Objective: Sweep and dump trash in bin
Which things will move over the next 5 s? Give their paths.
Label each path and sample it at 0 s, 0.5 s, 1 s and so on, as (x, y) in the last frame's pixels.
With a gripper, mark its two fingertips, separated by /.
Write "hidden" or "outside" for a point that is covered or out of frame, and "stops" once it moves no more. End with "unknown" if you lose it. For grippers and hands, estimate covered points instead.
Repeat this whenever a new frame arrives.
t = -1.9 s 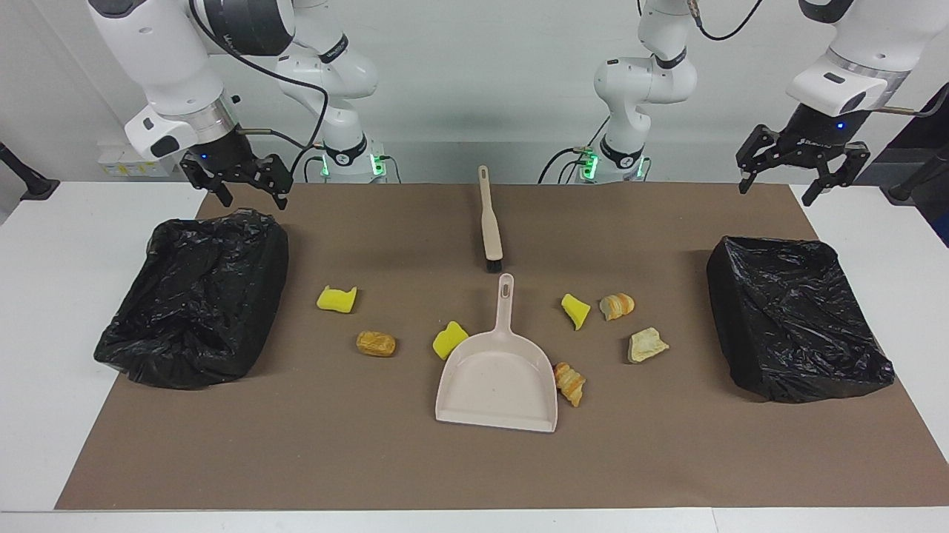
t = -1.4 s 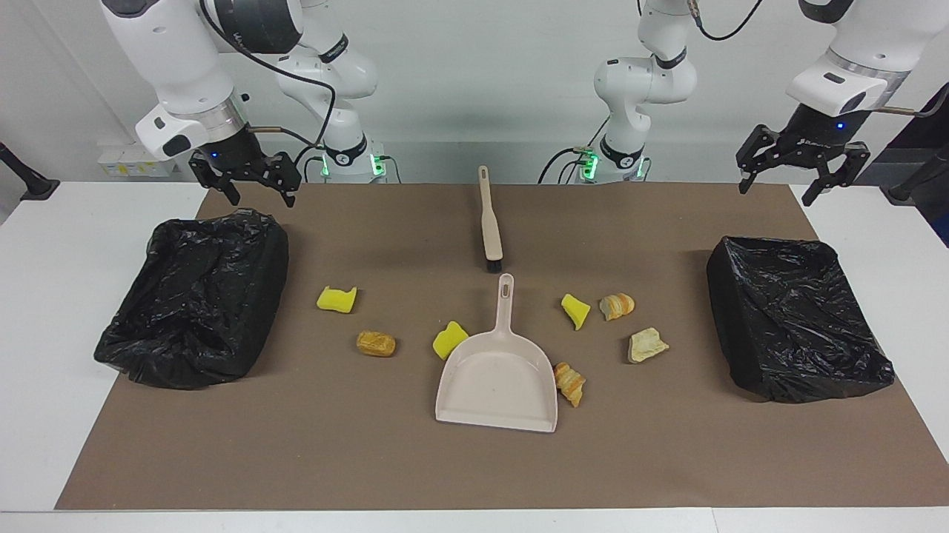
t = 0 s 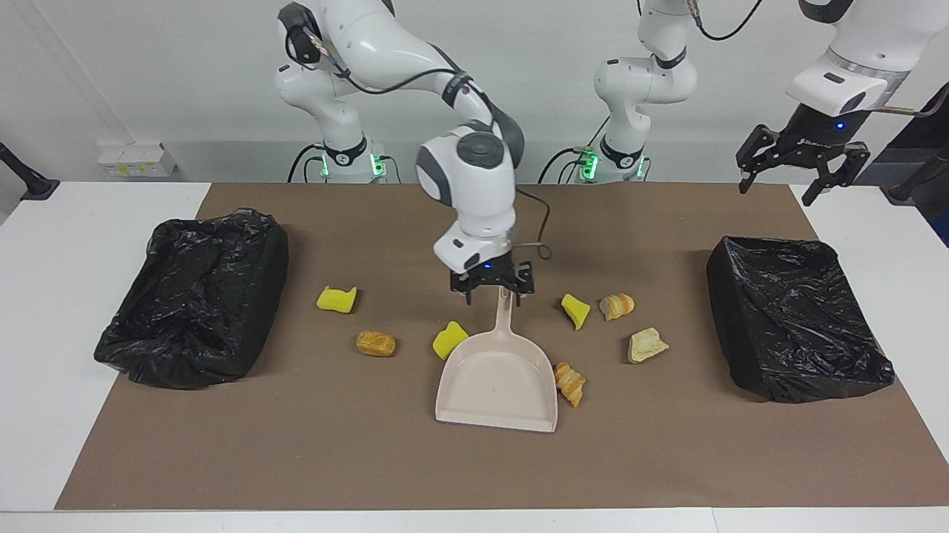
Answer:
beige dustpan: (498, 373) (498, 373) (498, 373) (484, 379) (465, 378) (442, 372) (427, 360) (431, 343) (436, 341) (436, 341) (450, 337)
beige hand brush: (489, 222) (489, 222) (489, 222) hidden (489, 222) (489, 222) (489, 222) (489, 222) (492, 223) (512, 231) (579, 258)
robot's left gripper: (748, 190)/(807, 201) (748, 190)/(807, 201) (743, 188)/(801, 199) (711, 185)/(767, 196) (600, 175)/(646, 183) (514, 177)/(554, 179) (467, 190)/(502, 189) (468, 200)/(498, 198) (479, 202)/(488, 201) (516, 211)/(526, 210) (601, 245)/(612, 243)
robot's right gripper: (467, 300)/(512, 302) (496, 318)/(539, 320) (491, 311)/(520, 314) (487, 315)/(501, 316) (447, 308)/(462, 307) (389, 309)/(402, 302) (368, 319)/(376, 308) (373, 312)/(380, 301) (376, 312)/(383, 301) (374, 314)/(381, 302) (412, 303)/(417, 291)

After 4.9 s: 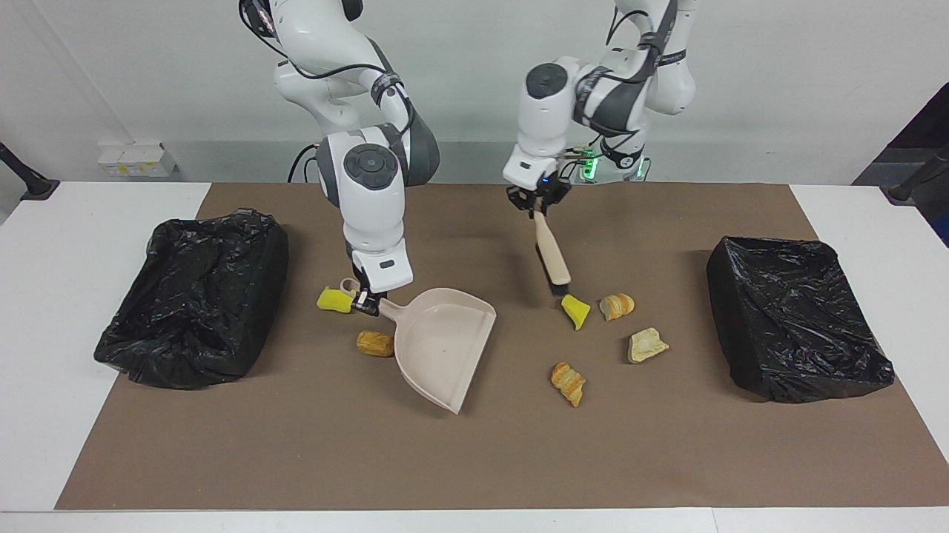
beige dustpan: (436, 342) (490, 325) (489, 326) stops
beige hand brush: (547, 247) (668, 289) (665, 294) (642, 297) (609, 293) (551, 285) (550, 302) (576, 311) (615, 320) (522, 285) (535, 291)
yellow sponge wedge: (575, 311) (575, 311) (575, 311) (575, 311) (553, 311) (511, 311) (501, 311) (501, 311) (497, 309) (478, 307) (472, 305)
small round croissant: (617, 305) (617, 305) (617, 305) (615, 305) (589, 304) (542, 304) (550, 316) (553, 320) (554, 320) (499, 304) (495, 303)
pale bread chunk: (647, 345) (647, 345) (647, 345) (625, 342) (593, 338) (535, 331) (512, 339) (512, 339) (509, 338) (500, 339) (495, 345)
robot's left gripper: (581, 238)/(592, 236) (645, 260)/(656, 258) (644, 266)/(654, 264) (603, 260)/(614, 259) (553, 254)/(563, 254) (515, 250)/(525, 251) (540, 269)/(551, 269) (597, 284)/(607, 283) (577, 276)/(587, 275) (514, 254)/(524, 255) (536, 261)/(546, 261)
robot's right gripper: (398, 307)/(403, 296) (434, 302)/(438, 291) (434, 305)/(438, 293) (433, 305)/(436, 294) (432, 305)/(436, 294) (431, 305)/(435, 294) stops

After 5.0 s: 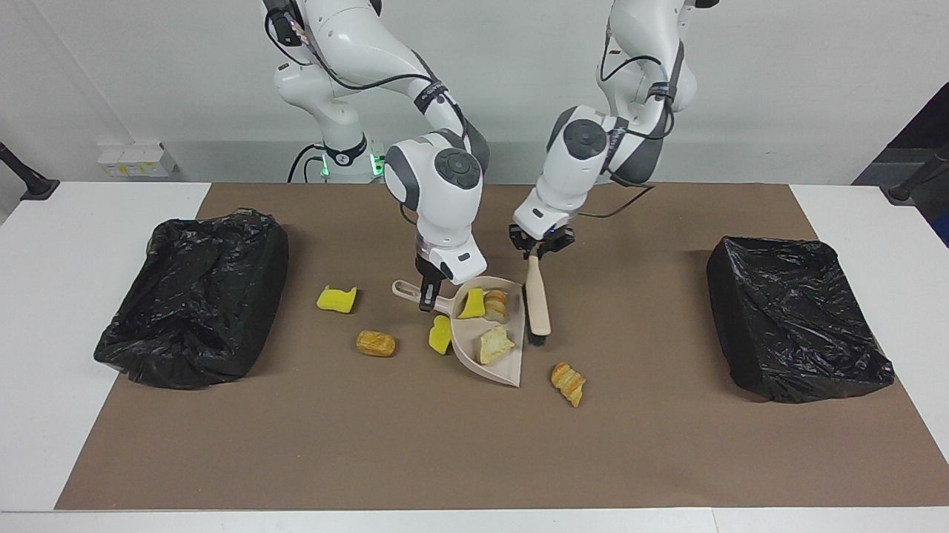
beige dustpan: (482, 326) (482, 326) (482, 326) (482, 326) (481, 326) (476, 322) (445, 313) (405, 309) (290, 302) (179, 265) (148, 250)
beige hand brush: (535, 292) (595, 319) (620, 359) (549, 330) (519, 314) (539, 302) (524, 269) (499, 242) (474, 220) (466, 213) (466, 212)
yellow sponge wedge: (472, 305) (472, 305) (472, 305) (472, 304) (469, 302) (463, 301) (431, 292) (391, 287) (280, 276) (176, 241) (152, 234)
small round croissant: (495, 303) (495, 303) (495, 303) (495, 302) (493, 300) (485, 298) (455, 288) (417, 282) (313, 274) (214, 243) (187, 238)
pale bread chunk: (495, 345) (495, 345) (495, 345) (482, 334) (475, 328) (472, 327) (441, 319) (400, 315) (284, 306) (180, 273) (168, 271)
striped croissant: (568, 383) (568, 383) (568, 383) (517, 345) (496, 333) (495, 330) (468, 321) (430, 317) (316, 312) (212, 280) (216, 277)
robot's left gripper: (537, 262)/(548, 262) (607, 304)/(619, 304) (610, 325)/(622, 328) (549, 296)/(559, 299) (523, 279)/(534, 281) (539, 266)/(550, 266) (509, 241)/(519, 240) (475, 206)/(485, 205) (457, 191)/(467, 190) (448, 197)/(475, 194) (496, 231)/(538, 232)
robot's right gripper: (427, 310)/(429, 298) (427, 310)/(429, 298) (428, 309)/(430, 298) (427, 309)/(429, 298) (426, 309)/(428, 298) (421, 312)/(423, 300) (388, 308)/(390, 295) (312, 305)/(315, 291) (195, 294)/(201, 281) (92, 253)/(100, 240) (44, 230)/(51, 216)

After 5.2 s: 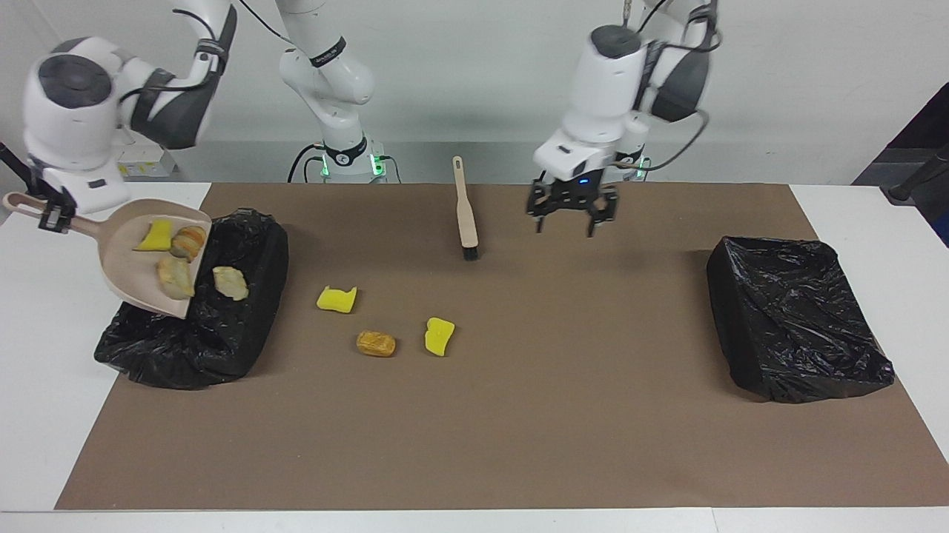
beige dustpan: (147, 250) (150, 241) (161, 236) (177, 228) (183, 216) (224, 220) (314, 241) (365, 265) (393, 278) (408, 283) (441, 300)
yellow sponge wedge: (154, 237) (201, 253) hidden hidden hidden hidden (197, 240) stops
small round croissant: (187, 241) (230, 250) (227, 251) hidden hidden (224, 253) stops
pale bread chunk: (175, 275) (213, 287) stops
robot's left gripper: (541, 231)/(587, 235) (685, 194)/(742, 198) (734, 172)/(793, 178) (734, 160)/(793, 166) stops
robot's right gripper: (59, 230)/(66, 216) (60, 207)/(65, 193) (82, 209)/(87, 195) (103, 198)/(109, 184) (87, 171)/(96, 158) (143, 179)/(153, 167) (239, 200)/(250, 189) (307, 220)/(320, 211) (339, 229)/(352, 220) (349, 232)/(362, 223) (409, 248)/(423, 242)

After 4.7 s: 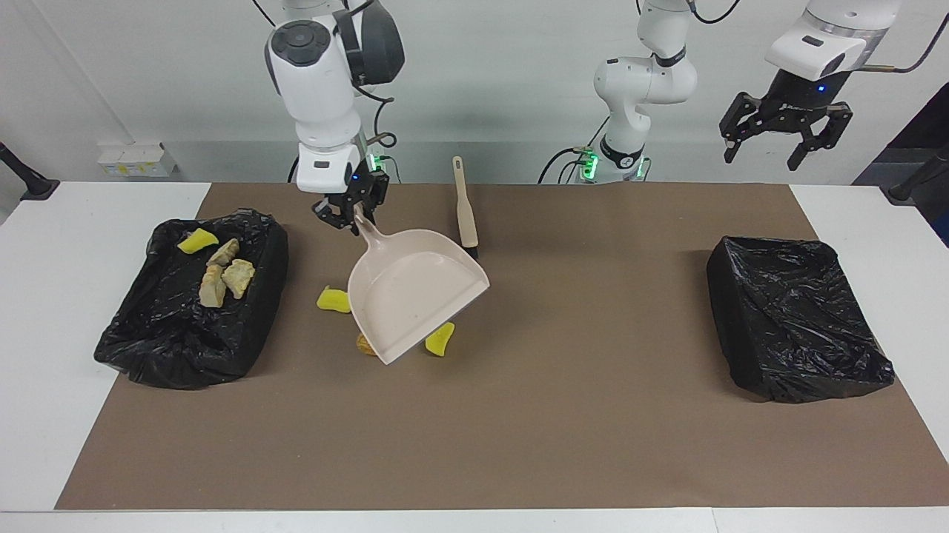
beige dustpan: (412, 286) (453, 306) (499, 342) (519, 345) stops
robot's left gripper: (734, 160)/(793, 165) (734, 159)/(793, 165) (734, 159)/(793, 165) (734, 159)/(793, 165) (734, 159)/(793, 165) (732, 159)/(791, 165) (676, 160)/(733, 170) (557, 224)/(605, 232) (500, 274)/(541, 277) (493, 280)/(534, 283) (490, 286)/(525, 286)
robot's right gripper: (357, 233)/(370, 225) (426, 261)/(440, 256) (492, 284)/(506, 283) (498, 289)/(522, 288) (469, 266)/(510, 265) (424, 230)/(467, 228) (418, 226)/(460, 224) (411, 219)/(450, 218) (404, 210)/(443, 208) (410, 196)/(447, 194) (420, 191)/(457, 188)

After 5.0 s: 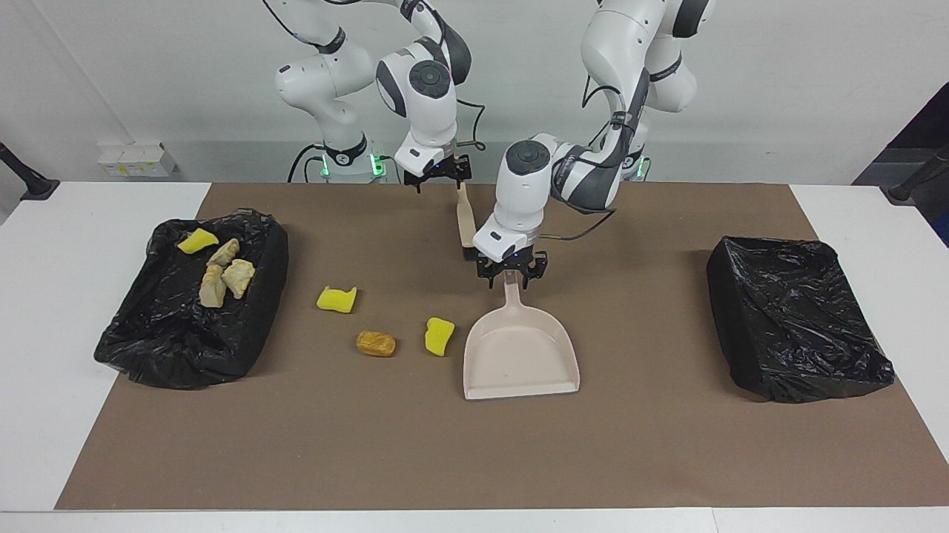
beige dustpan: (519, 345) (520, 346) (525, 351) (545, 366) (522, 335) (503, 321) (503, 314) stops
beige hand brush: (466, 212) (466, 212) (466, 212) (465, 212) (463, 216) (457, 216) (371, 256) (341, 258) (339, 270) (371, 294) (406, 298)
yellow sponge piece: (337, 299) (337, 299) (337, 299) (337, 299) (337, 299) (337, 299) (337, 299) (335, 295) (349, 306) (387, 326) (421, 327)
golden brown bread roll: (375, 343) (375, 343) (375, 343) (375, 343) (375, 343) (375, 343) (375, 343) (375, 343) (378, 346) (390, 355) (411, 366)
robot's left gripper: (491, 286)/(524, 287) (512, 296)/(526, 296) (555, 302)/(570, 306) (587, 302)/(598, 311) (577, 295)/(585, 305) (553, 285)/(560, 295) (555, 281)/(561, 292) stops
robot's right gripper: (421, 191)/(457, 187) (437, 182)/(469, 180) (452, 191)/(478, 190) (452, 189)/(471, 189) (458, 188)/(467, 188) (442, 189)/(452, 190) (382, 220)/(392, 222) (345, 217)/(354, 221) (355, 241)/(365, 244) (368, 262)/(378, 263) (420, 259)/(430, 257)

